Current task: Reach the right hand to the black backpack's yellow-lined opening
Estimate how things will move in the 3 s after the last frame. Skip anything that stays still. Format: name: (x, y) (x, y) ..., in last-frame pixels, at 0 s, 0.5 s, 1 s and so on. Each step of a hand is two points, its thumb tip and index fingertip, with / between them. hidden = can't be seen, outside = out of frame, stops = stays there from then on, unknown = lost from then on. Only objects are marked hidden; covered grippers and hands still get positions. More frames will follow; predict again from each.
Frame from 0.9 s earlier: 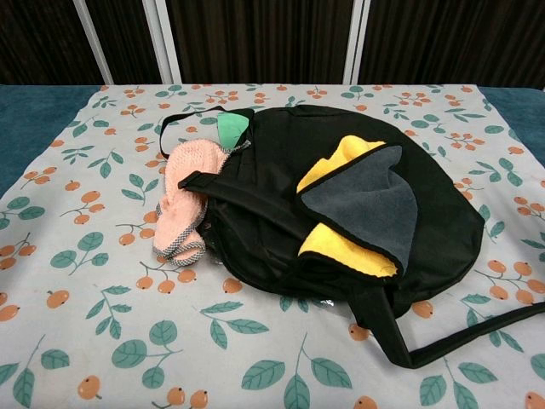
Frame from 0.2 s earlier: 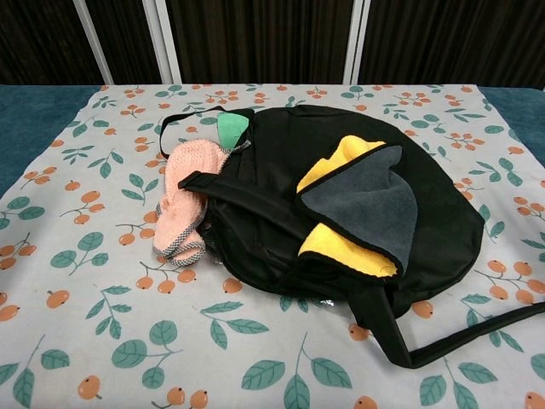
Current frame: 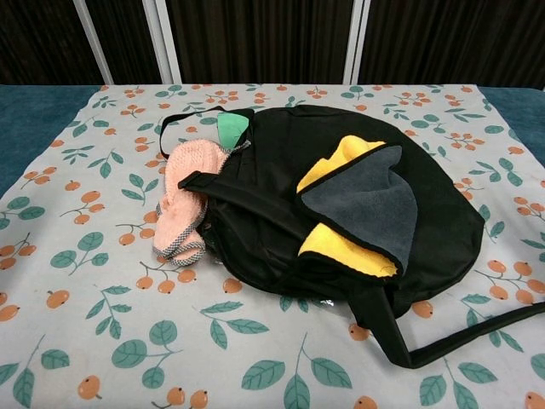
yellow and gray cloth: (359, 205) (359, 205) (359, 205) (359, 205) (359, 205) (364, 210) (376, 197)
right robot hand: outside outside (493, 205)/(414, 101) (422, 214)/(342, 130) (408, 228)/(327, 153) (406, 232)/(359, 191) (412, 208)/(379, 167)

